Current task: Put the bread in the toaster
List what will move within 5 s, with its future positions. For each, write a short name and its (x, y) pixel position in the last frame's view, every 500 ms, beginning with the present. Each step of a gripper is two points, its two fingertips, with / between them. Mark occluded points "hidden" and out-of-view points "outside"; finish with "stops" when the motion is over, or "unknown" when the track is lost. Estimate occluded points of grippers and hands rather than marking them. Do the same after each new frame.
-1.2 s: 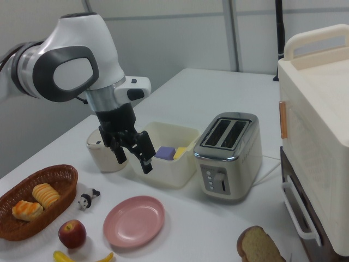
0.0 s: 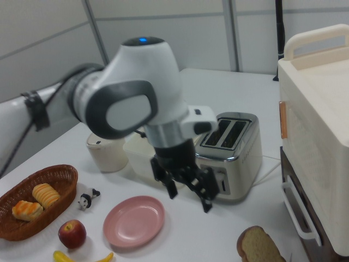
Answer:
slice of bread: (262, 253) (262, 253) (262, 253) (266, 242) (260, 206) (237, 159) (222, 135) (208, 114) (213, 123) (217, 131) (220, 132)
gripper: (208, 209)/(177, 197) (247, 238)/(215, 228) (255, 254)/(236, 250) (260, 249)/(256, 248) (249, 205)/(246, 205) (229, 140)/(225, 140) (208, 100)/(204, 100) (199, 115)/(196, 115) (203, 118)/(199, 118) (205, 121)/(191, 121) (190, 136)/(163, 132)

